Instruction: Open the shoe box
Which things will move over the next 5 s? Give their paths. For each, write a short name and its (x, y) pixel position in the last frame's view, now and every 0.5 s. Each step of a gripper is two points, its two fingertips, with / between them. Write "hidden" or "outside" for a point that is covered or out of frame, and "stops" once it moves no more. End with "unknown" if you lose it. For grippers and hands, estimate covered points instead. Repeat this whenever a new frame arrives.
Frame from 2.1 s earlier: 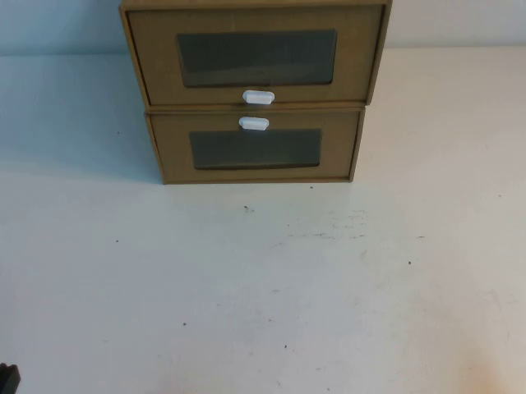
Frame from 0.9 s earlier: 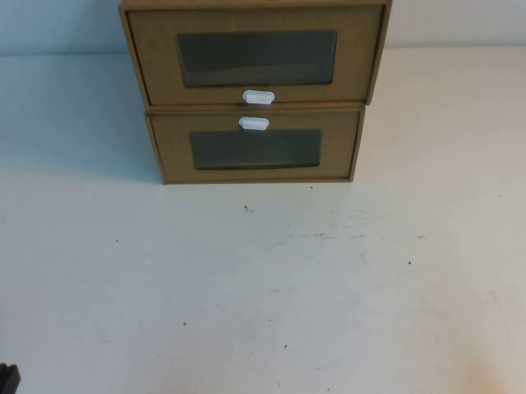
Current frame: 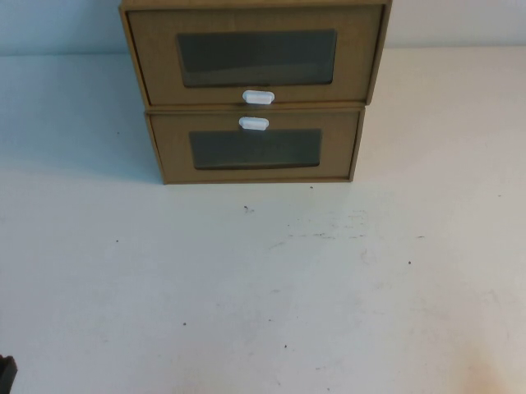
left gripper: (1, 356)/(11, 358) (1, 339)/(9, 342) (0, 324)/(8, 330) outside outside outside outside outside outside outside outside

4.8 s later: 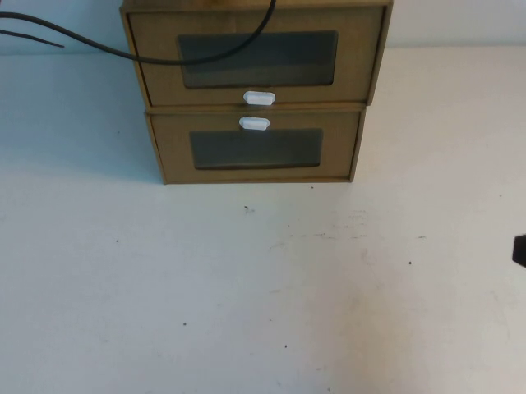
brown cardboard shoe box drawer: (256, 56) (258, 58) (258, 59) (258, 61) (259, 66) stops
right gripper: outside (316, 215)/(330, 171) (281, 208)/(293, 162) (249, 186)/(258, 145) (256, 152)/(264, 122) (263, 130)/(268, 106) (262, 121)/(265, 103) (263, 115)/(265, 102) stops

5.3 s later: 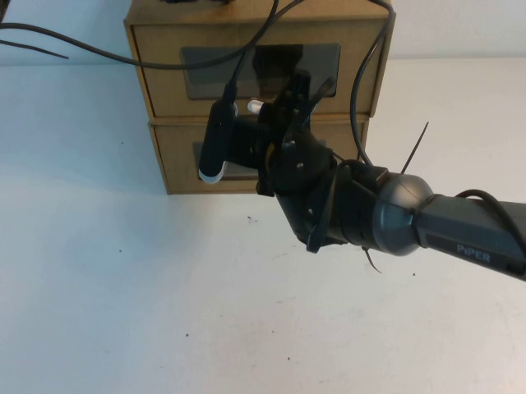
brown cardboard shoe box drawer: (260, 69) (260, 81) (260, 92) (260, 116) (259, 150) (259, 168) (260, 175) (260, 192) stops
right gripper: (263, 113)/(265, 104) (265, 142)/(268, 133) (267, 170)/(270, 161) (268, 217)/(271, 208) (265, 274)/(269, 265) (265, 306)/(275, 285) (264, 320)/(284, 282) (238, 301)/(261, 285) (427, 182)/(436, 84) outside outside

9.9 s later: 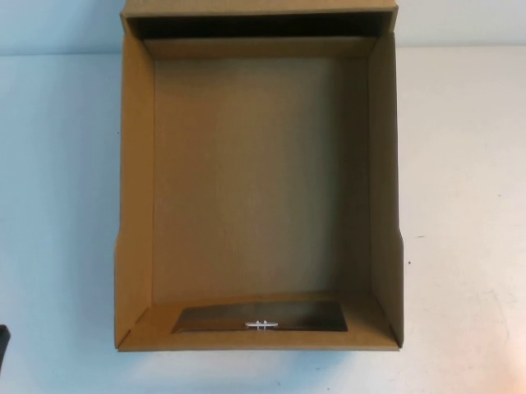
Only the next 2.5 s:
left gripper: (1, 326)/(8, 332) (2, 340)/(11, 344) (3, 353)/(14, 357) (4, 365)/(15, 367) (2, 365)/(10, 366) (0, 366)/(7, 366)

